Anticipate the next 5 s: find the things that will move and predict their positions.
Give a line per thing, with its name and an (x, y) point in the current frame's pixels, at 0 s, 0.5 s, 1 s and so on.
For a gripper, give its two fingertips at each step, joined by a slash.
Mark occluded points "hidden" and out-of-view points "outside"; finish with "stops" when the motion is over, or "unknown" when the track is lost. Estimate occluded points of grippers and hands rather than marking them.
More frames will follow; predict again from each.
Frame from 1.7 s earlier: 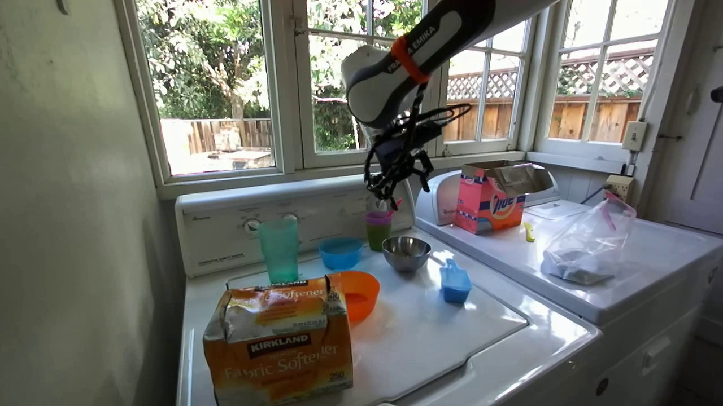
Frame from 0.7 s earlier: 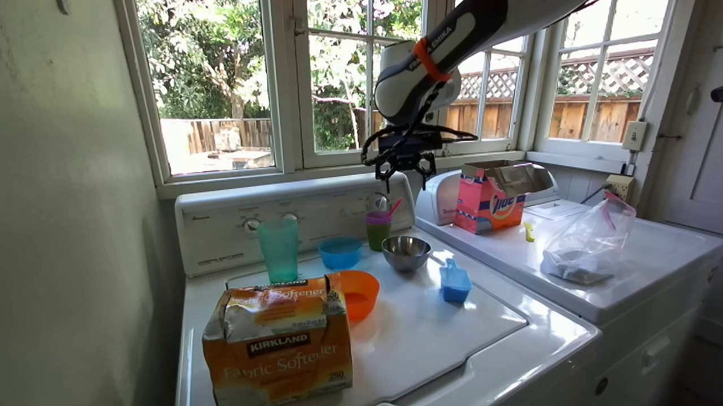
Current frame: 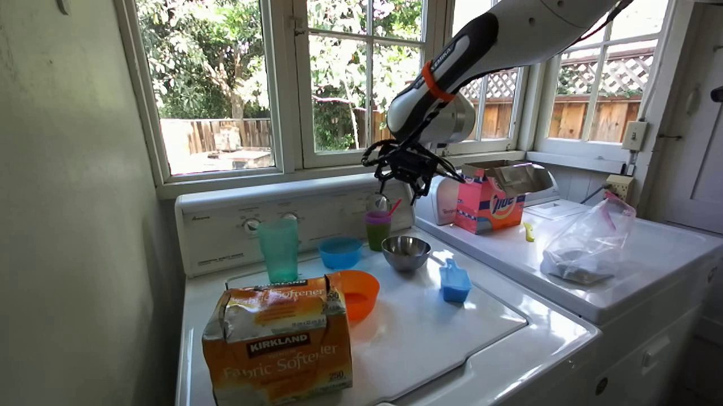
pink plastic spoon: (385, 222) (385, 222) (385, 222) (385, 222) (385, 222) (385, 222) (385, 220) (387, 213) (399, 199) (411, 194) (429, 198)
gripper: (411, 204)/(383, 194) (406, 207)/(379, 192) (408, 208)/(382, 192) (404, 212)/(380, 197) (404, 213)/(385, 202) (401, 211)/(393, 207) (397, 207)/(394, 205) (400, 199)/(396, 197) (410, 184)/(406, 183) (421, 171)/(417, 169) (439, 178)/(435, 177)

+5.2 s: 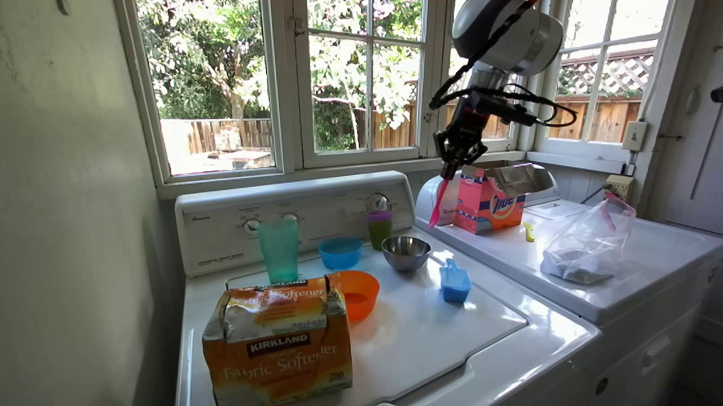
pink plastic spoon: (438, 201) (440, 201) (437, 193) (437, 180) (446, 192) (450, 200) (449, 200) (444, 207) (445, 214) (426, 207) (422, 215)
gripper: (449, 180)/(445, 179) (451, 184)/(448, 183) (451, 175)/(447, 174) (453, 161)/(451, 158) (467, 182)/(465, 179) (467, 183)/(464, 180) (465, 183)/(463, 180) (458, 191)/(456, 188) (459, 199)/(457, 196) (439, 191)/(437, 189) (434, 201)/(432, 199)

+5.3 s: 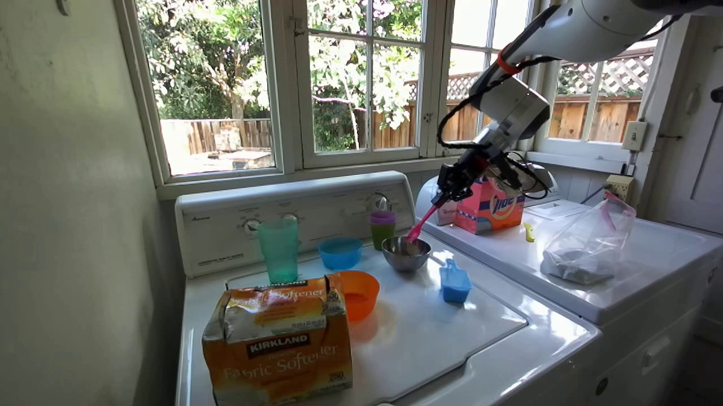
pink plastic spoon: (423, 222) (432, 235) (425, 237) (421, 239) (417, 235) (419, 236) (421, 235) (422, 235) (422, 240) (419, 240) (415, 235)
gripper: (437, 208)/(435, 206) (442, 224)/(440, 222) (432, 226)/(430, 224) (430, 227)/(428, 225) (430, 222)/(428, 220) (430, 226)/(428, 223) (429, 223)/(427, 221) (433, 223)/(431, 221) (431, 233)/(429, 230) (427, 235)/(425, 232) (428, 228)/(426, 225)

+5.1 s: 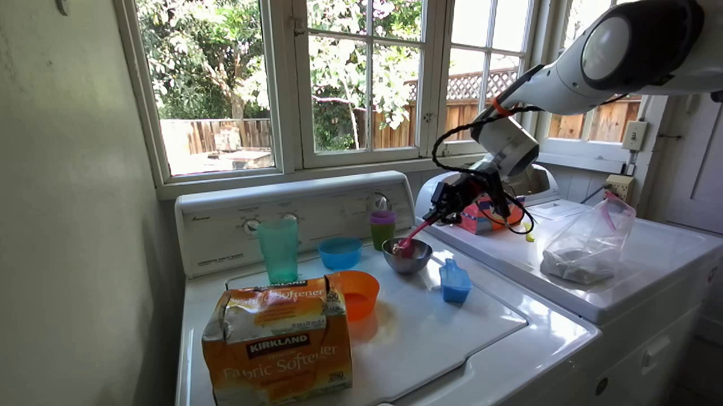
pink plastic spoon: (413, 233) (415, 231) (415, 229) (403, 242) (396, 246) (393, 246) (389, 246) (384, 250) (384, 247) (378, 247) (357, 255)
gripper: (428, 226)/(426, 223) (430, 221)/(429, 218) (429, 220)/(428, 216) (416, 230)/(414, 226) (407, 234)/(406, 230) (406, 229)/(405, 226) (399, 229)/(398, 226) (394, 233)/(393, 229) (394, 229)/(394, 225) (388, 229)/(387, 225) (366, 236)/(365, 234)

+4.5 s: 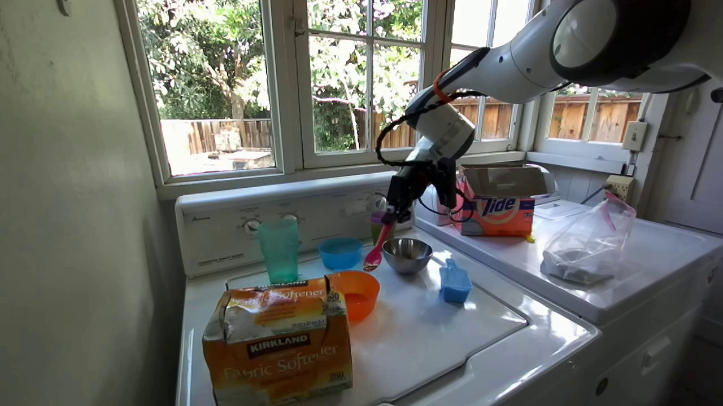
pink plastic spoon: (377, 247) (355, 255) (353, 261) (358, 257) (354, 239) (343, 212) (334, 195) (324, 184) (322, 186) (311, 183) (302, 192)
gripper: (387, 229)/(386, 226) (365, 237)/(364, 234) (362, 243)/(360, 242) (361, 235)/(359, 235) (362, 214)/(360, 213) (356, 190)/(354, 189) (348, 173)/(347, 172) (337, 161)/(337, 160) (335, 165)/(334, 164) (323, 161)/(323, 161) (312, 170)/(312, 169)

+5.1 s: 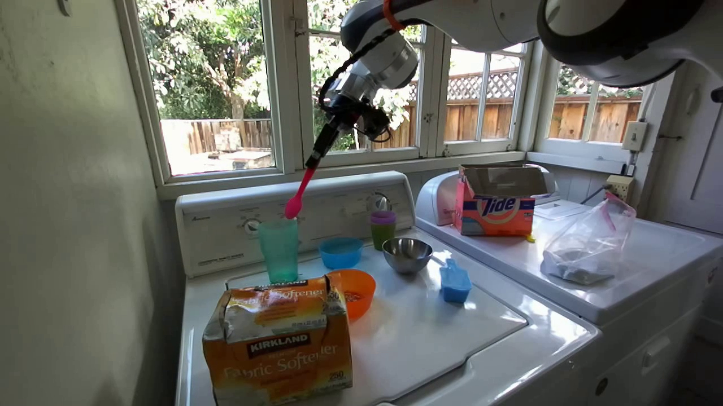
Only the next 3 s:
pink plastic spoon: (300, 193) (296, 207) (291, 211) (286, 199) (287, 210) (287, 226) (288, 247)
gripper: (310, 170)/(310, 169) (305, 184)/(305, 184) (297, 189)/(297, 188) (294, 168)/(294, 168) (294, 178)/(294, 178) (293, 203)/(293, 203) (298, 215)/(298, 214)

